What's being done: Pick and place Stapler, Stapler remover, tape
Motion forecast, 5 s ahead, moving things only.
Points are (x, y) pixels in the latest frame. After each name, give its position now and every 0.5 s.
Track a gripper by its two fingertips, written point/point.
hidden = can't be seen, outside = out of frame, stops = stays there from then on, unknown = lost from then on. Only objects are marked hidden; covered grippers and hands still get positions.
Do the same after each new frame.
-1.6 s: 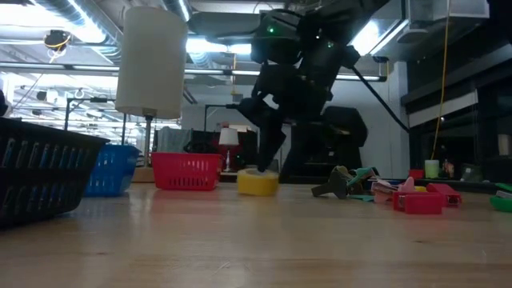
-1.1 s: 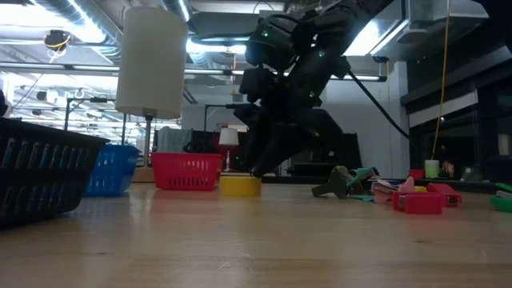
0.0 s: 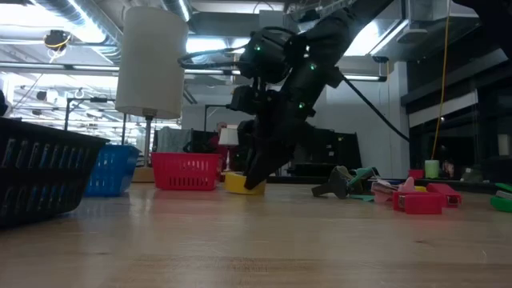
yellow tape roll: (245, 183) (223, 172) (201, 161) (178, 150) (181, 158) hidden hidden hidden hidden hidden hidden
robot's right gripper: (246, 181)/(244, 180) (213, 107)/(212, 107) (168, 116)/(168, 115) (177, 145)/(177, 145) (184, 152)/(188, 149) (187, 131)/(191, 129) (214, 121)/(218, 120) (236, 105)/(234, 108) (264, 100)/(258, 105) (315, 116)/(305, 122) (369, 145)/(359, 149)

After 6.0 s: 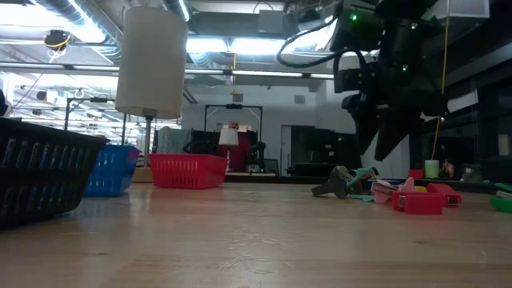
blue tape roll: (382, 186) (382, 186) (382, 186) (375, 182) (368, 177) (351, 164) (287, 117) (212, 98) (192, 125) (201, 142) (199, 149)
robot's right gripper: (379, 160)/(361, 154) (377, 166)/(358, 159) (373, 171)/(360, 168) (385, 184)/(371, 182) (378, 194)/(373, 193) (357, 161)/(355, 161) (283, 103)/(282, 104) (208, 94)/(208, 94) (189, 122)/(190, 121) (196, 136)/(197, 134) (200, 141)/(206, 134)

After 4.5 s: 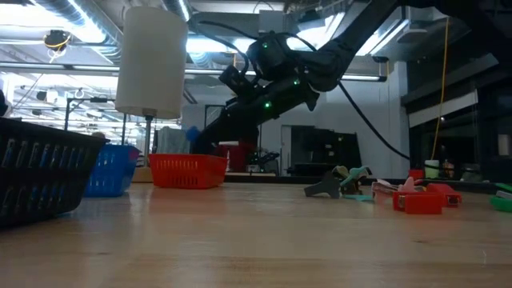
blue tape roll: (201, 142) (199, 149) (197, 157) (195, 163) (195, 163) hidden hidden hidden hidden hidden hidden
robot's right gripper: (196, 136)/(197, 134) (200, 141)/(206, 134) (200, 125)/(205, 121) (204, 137)/(201, 132) (184, 161)/(180, 157) (205, 177)/(208, 175) (232, 145)/(233, 146) (314, 106)/(311, 113) (355, 90)/(350, 104) (383, 78)/(371, 93) (403, 73)/(388, 89)

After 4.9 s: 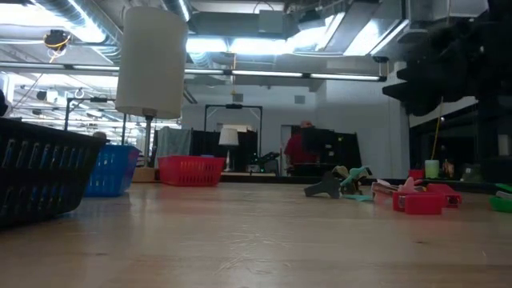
robot's left gripper: outside outside outside outside outside outside outside outside (198, 20)/(194, 13) (247, 51)/(245, 49) (303, 98)/(300, 102)
robot's right gripper: (399, 74)/(385, 90) (420, 55)/(400, 76) (414, 64)/(397, 79) stops

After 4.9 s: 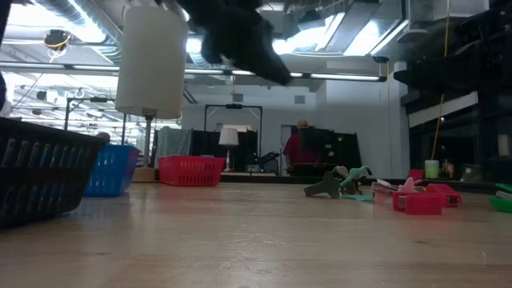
blue plastic basket: (102, 170) (102, 170) (102, 170) (102, 170) (102, 170) (102, 170) (102, 170) (102, 170) (105, 170) (109, 171) (116, 171)
dark gray staple remover: (324, 186) (324, 186) (325, 186) (326, 183) (315, 150) (272, 91) (165, 93) (107, 115) hidden hidden hidden
robot's left gripper: (292, 84)/(290, 87) (333, 136)/(331, 143) (331, 178)/(327, 185) (330, 185)/(330, 185) (320, 153)/(320, 153) (271, 85)/(271, 85) (163, 88)/(163, 88) (100, 100)/(99, 100) (99, 150)/(99, 150) (128, 148)/(128, 148) (151, 147)/(149, 146)

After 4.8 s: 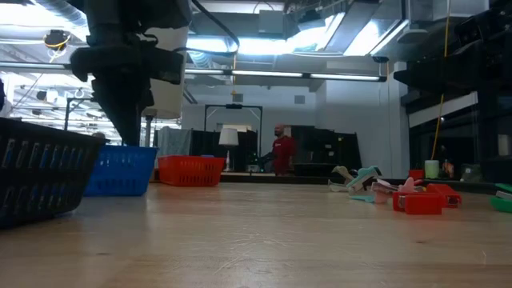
beige staple remover: (344, 179) (344, 179) (344, 179) (344, 179) (344, 179) (344, 179) (344, 179) (344, 180) (345, 181) (341, 181) (323, 163)
robot's left gripper: (135, 149)/(133, 149) (189, 115)/(186, 114) (260, 111)/(258, 113) (311, 117)/(309, 123) (324, 133)/(323, 140) (331, 132)/(330, 139) (343, 120)/(345, 126) (352, 160)/(349, 170) (350, 165)/(347, 174) (346, 173)/(346, 173) (330, 153)/(330, 153)

